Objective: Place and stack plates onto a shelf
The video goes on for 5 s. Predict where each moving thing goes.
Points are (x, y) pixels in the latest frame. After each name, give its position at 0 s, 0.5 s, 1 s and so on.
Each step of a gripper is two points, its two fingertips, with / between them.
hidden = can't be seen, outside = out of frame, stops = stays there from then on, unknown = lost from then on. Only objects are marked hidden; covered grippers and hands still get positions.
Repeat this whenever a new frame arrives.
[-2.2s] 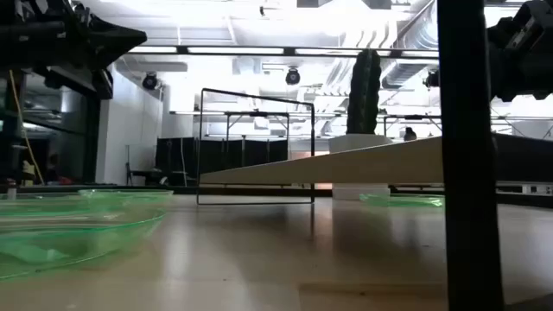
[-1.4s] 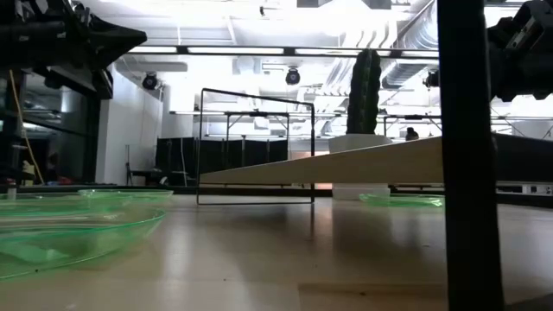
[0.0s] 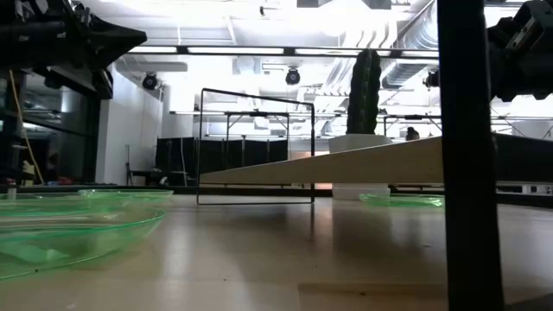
robot's left gripper: (146, 36)/(146, 36) (146, 36)/(146, 36) (146, 36)/(146, 36) (146, 36)/(146, 36) (146, 36)/(146, 36) (146, 36)/(146, 36) (146, 36)/(146, 36) (146, 36)/(146, 36) (147, 23)/(147, 23) (164, 86)/(175, 77) (135, 163)/(153, 162)

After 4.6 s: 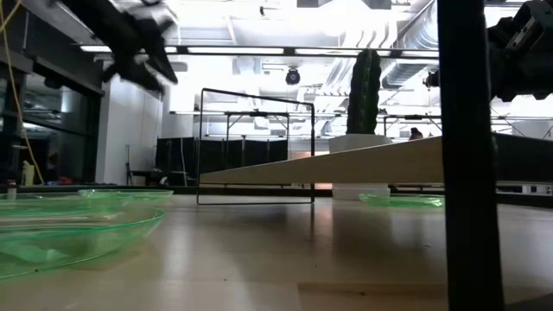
translucent green plate: (126, 198) (126, 198) (126, 198) (126, 198) (126, 198) (126, 198) (126, 194) (122, 195) (119, 198) (114, 198) (137, 193)
robot's left gripper: (165, 98)/(178, 90) (135, 165)/(153, 164) (117, 181)/(134, 183) (112, 186)/(128, 188) (113, 193)/(130, 194) (146, 175)/(160, 176) (145, 188)/(152, 190) (140, 194)/(142, 196) (146, 189)/(147, 191) (135, 196)/(136, 197) (140, 191)/(140, 192)

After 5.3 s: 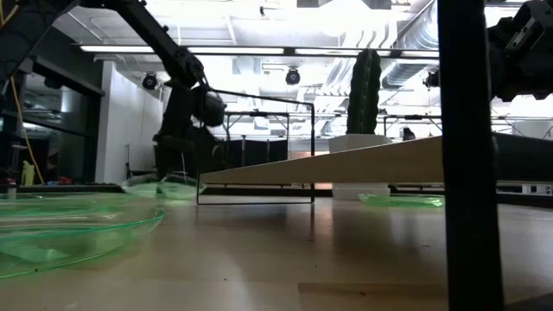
translucent green plate: (163, 187) (198, 157) (214, 96) (256, 17) (283, 13) (283, 76) (282, 140) (282, 159) (282, 165) stops
robot's left gripper: (162, 176)/(162, 176) (184, 134)/(184, 134) (186, 83)/(186, 83) (238, 10)/(238, 10) (245, 39)/(245, 39) (229, 128)/(229, 128) (230, 144)/(231, 144) (224, 141)/(238, 135) (156, 58)/(163, 38) (69, 131)/(48, 125) (14, 169)/outside

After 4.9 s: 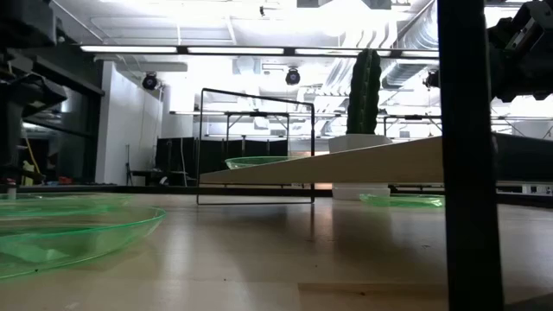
translucent green plate: (54, 209) (51, 209) (50, 208) (93, 118) (222, 83) (292, 119) (292, 147) (289, 163) stops
robot's left gripper: (6, 164)/outside (20, 205)/outside (8, 220)/(1, 223) (21, 99)/(21, 99) (230, 31)/(230, 31) (263, 113)/(263, 113) (270, 126)/(269, 127) (269, 124)/(264, 129) (259, 20)/outside outside outside
robot's right gripper: (433, 91)/(433, 91) (433, 91)/(433, 91) (433, 91)/(433, 91) (433, 91)/(433, 91) (433, 91)/(433, 91) (433, 91)/(433, 91) (433, 91)/(433, 91) (433, 91)/(433, 91) (433, 91)/(433, 91) (433, 91)/(433, 91) (430, 64)/(430, 64)

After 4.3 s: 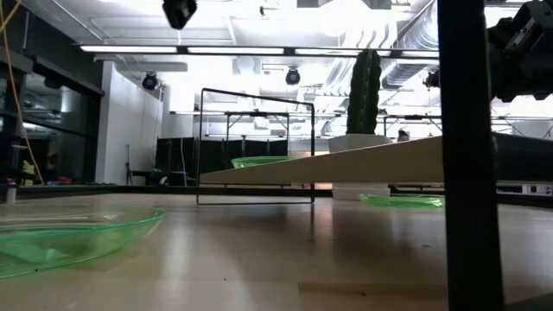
robot's left gripper: outside outside (224, 0)/outside (217, 4)/outside (200, 12)/outside (200, 14)/outside (200, 14)/outside (200, 15)/outside (199, 20)/(202, 3) stops
robot's right gripper: (433, 91)/(433, 91) (433, 91)/(433, 91) (428, 56)/(428, 56) (429, 136)/(443, 147) (429, 189)/(455, 197) (426, 210)/(451, 216) (436, 214)/(438, 215) (435, 175)/(435, 175) (449, 165)/(449, 165) (430, 194)/(447, 205) (430, 207)/(446, 219)

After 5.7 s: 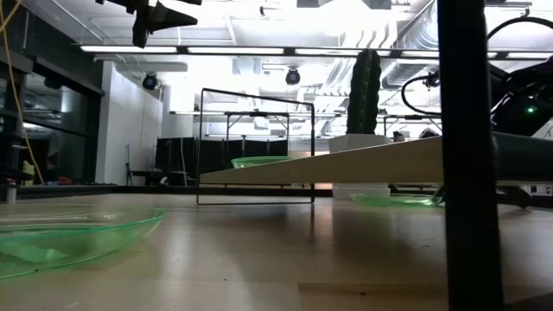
translucent green plate: (397, 200) (393, 153) (374, 111) (332, 116) (296, 143) (286, 155) (288, 160) stops
robot's left gripper: (198, 21)/(202, 4) (198, 21)/(202, 4) (197, 22)/(202, 6) (197, 22)/(202, 6) (197, 22)/(202, 6) (199, 19)/(202, 1) (199, 20)/(202, 2) (202, 8)/outside (192, 2)/outside (105, 153)/(71, 149) (105, 200)/(75, 201)
robot's right gripper: (434, 215)/(434, 215) (412, 156)/(412, 156) (410, 105)/(410, 105) (352, 127)/(352, 127) (333, 149)/(333, 149) (323, 149)/(331, 157) (379, 96)/(394, 119) (400, 70)/(406, 97) (386, 45)/(393, 77) (367, 36)/(376, 67) (367, 40)/(376, 70)

